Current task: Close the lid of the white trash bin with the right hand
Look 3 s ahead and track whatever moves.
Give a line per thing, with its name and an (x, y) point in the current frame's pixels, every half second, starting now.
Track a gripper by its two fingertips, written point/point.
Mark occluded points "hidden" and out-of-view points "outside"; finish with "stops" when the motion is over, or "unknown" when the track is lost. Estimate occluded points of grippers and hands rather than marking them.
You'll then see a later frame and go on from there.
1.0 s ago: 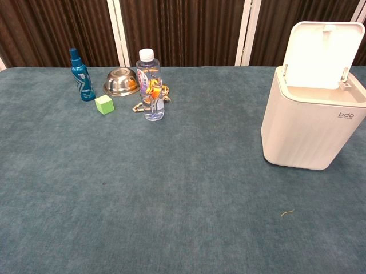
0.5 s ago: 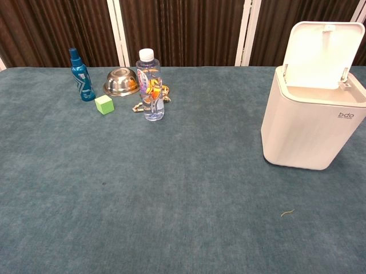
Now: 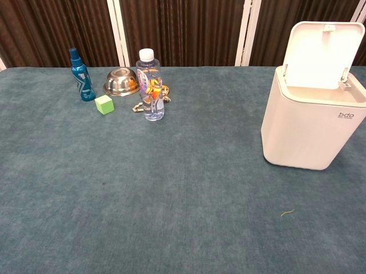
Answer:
white trash bin lid: (322, 55) (322, 55) (323, 55) (327, 61) (328, 82) (322, 85) (322, 85)
right gripper: outside outside (333, 18)/(363, 23) (346, 37)/(365, 43) (349, 85)/(365, 91) (347, 101)/(365, 106) outside

